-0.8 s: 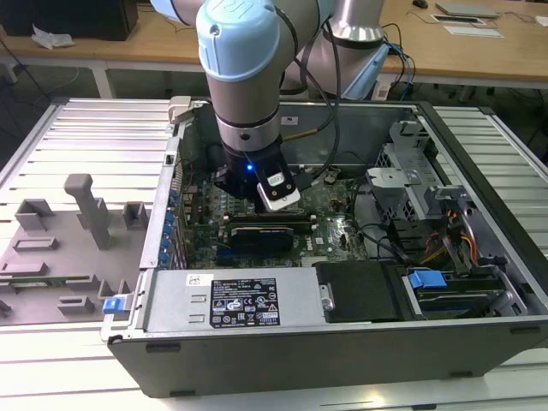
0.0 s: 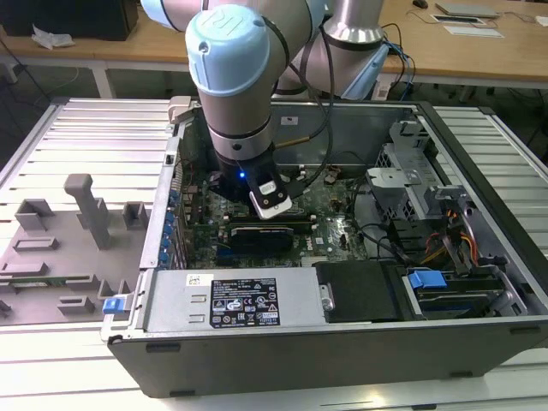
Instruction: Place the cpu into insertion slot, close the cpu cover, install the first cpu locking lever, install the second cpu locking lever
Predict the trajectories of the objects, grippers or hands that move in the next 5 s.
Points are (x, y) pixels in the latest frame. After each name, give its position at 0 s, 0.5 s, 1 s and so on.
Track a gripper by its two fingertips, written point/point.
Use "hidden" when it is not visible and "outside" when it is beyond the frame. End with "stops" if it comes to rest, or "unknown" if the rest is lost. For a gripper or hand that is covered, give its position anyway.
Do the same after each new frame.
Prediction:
gripper: (256, 210)/(256, 210) (255, 212)/(254, 212) (255, 211)/(254, 211) (253, 210)/(253, 210) (253, 210)/(253, 210) (253, 210)/(253, 210) (253, 210)/(252, 210) (253, 208)/(253, 208) (253, 200)/(253, 200) (259, 201)/(259, 201) (271, 203)/(271, 203)

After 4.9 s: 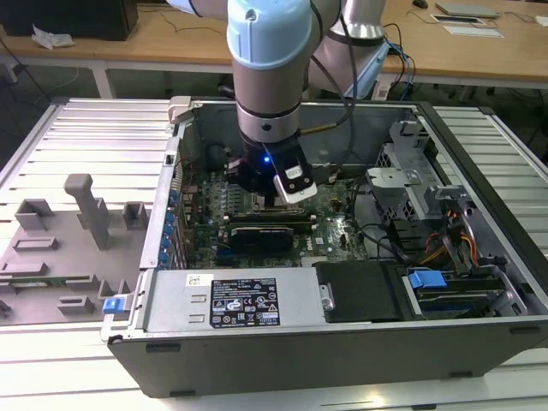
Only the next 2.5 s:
gripper: (270, 203)/(270, 203) (275, 199)/(275, 199) (277, 193)/(277, 193) (278, 189)/(277, 189) stops

